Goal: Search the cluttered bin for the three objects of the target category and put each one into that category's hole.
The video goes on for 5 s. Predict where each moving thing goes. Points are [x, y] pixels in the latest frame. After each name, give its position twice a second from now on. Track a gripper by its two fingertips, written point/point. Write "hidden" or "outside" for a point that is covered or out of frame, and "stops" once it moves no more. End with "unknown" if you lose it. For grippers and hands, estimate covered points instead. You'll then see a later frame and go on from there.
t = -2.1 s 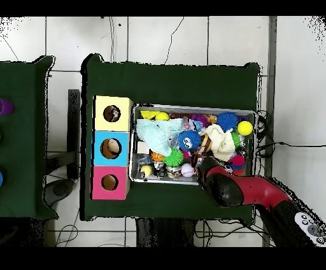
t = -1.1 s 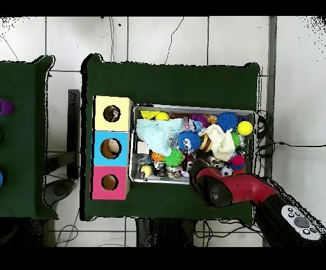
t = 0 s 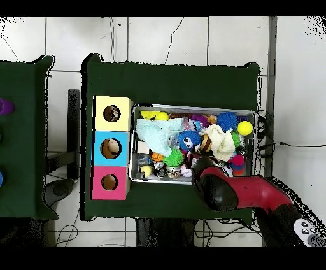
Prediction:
multicoloured scrunchie: [197, 155] [189, 151] [172, 147] [158, 145] [148, 148] [129, 152] [119, 148] [121, 139] [122, 130] [115, 127] [110, 125]
gripper: [195, 152]/[195, 152] [194, 147]/[194, 147] [177, 141]/[177, 141] [160, 141]/[160, 141] [155, 144]/[155, 144] [138, 152]/[138, 152] [121, 149]/[121, 149] [123, 141]/[123, 141] [128, 130]/[128, 130] [121, 126]/[121, 126] [111, 125]/[111, 125]

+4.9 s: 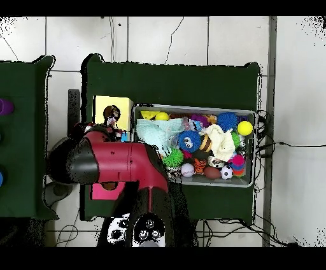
multicoloured scrunchie: [111, 126] [110, 124] [110, 121] [108, 116] [103, 110] [100, 105] [103, 103] [115, 93] [128, 91] [130, 95] [117, 99]
gripper: [110, 125]/[110, 125] [110, 123]/[110, 123] [111, 121]/[111, 121] [109, 116]/[109, 116] [104, 108]/[104, 108] [101, 103]/[101, 103] [105, 100]/[105, 100] [119, 89]/[119, 89] [133, 88]/[133, 88] [131, 95]/[131, 95] [117, 99]/[117, 99]

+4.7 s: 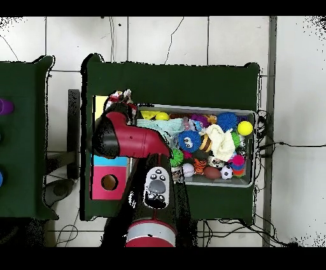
multicoloured scrunchie: [123, 98] [112, 100] [111, 101] [113, 103] [113, 106] [112, 108] [111, 109] [111, 110] [110, 110] [107, 111] [106, 112]
gripper: [127, 96]/[127, 96] [114, 100]/[114, 100] [115, 100]/[115, 100] [122, 104]/[122, 104] [123, 111]/[123, 111] [122, 112]/[122, 112] [120, 114]/[120, 114] [120, 114]/[120, 114] [120, 114]/[120, 114] [117, 116]/[117, 116] [113, 118]/[113, 118]

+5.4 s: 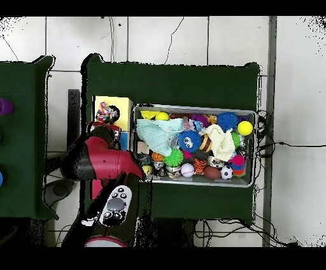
multicoloured scrunchie: [106, 112] [107, 111] [110, 112] [111, 113] stops
gripper: [113, 118]/[113, 118] [114, 116]/[114, 116] [117, 113]/[117, 113] [121, 109]/[121, 109] [123, 106]/[123, 106] stops

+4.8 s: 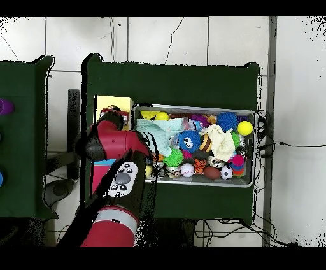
gripper: [122, 105]/[122, 105] [122, 105]/[122, 105] [122, 105]/[122, 105] [122, 107]/[122, 107] [121, 109]/[121, 109] [121, 110]/[121, 110] [120, 110]/[120, 110] [120, 113]/[120, 113] stops

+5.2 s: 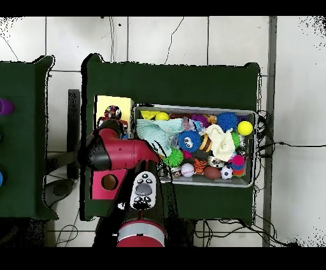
gripper: [119, 114]/[119, 114] [116, 114]/[118, 114] [117, 114]/[117, 114] [117, 114]/[117, 114] [112, 111]/[119, 112] [111, 111]/[120, 112] [112, 111]/[120, 112] [117, 114]/[117, 114] [118, 114]/[118, 114] [119, 113]/[119, 113] [118, 116]/[118, 116]

